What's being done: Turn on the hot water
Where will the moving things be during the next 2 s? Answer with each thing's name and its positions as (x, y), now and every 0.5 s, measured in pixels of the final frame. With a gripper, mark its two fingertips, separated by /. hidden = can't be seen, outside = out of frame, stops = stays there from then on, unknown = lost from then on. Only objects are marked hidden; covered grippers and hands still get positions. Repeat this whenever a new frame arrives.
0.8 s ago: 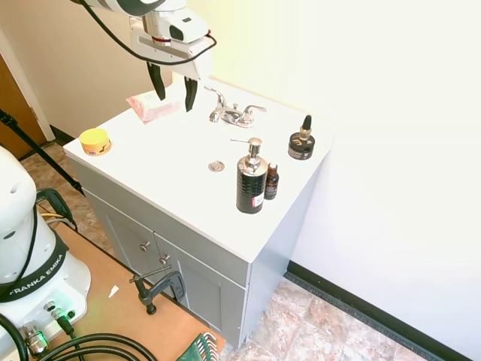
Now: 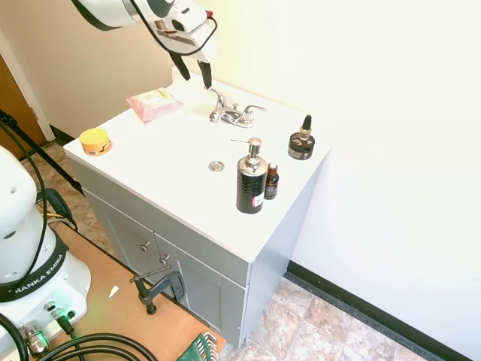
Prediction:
robot gripper: (188, 80)/(208, 89) (194, 84)/(214, 92) (200, 87)/(219, 95) (206, 92)/(225, 98) (212, 100)/(229, 103)

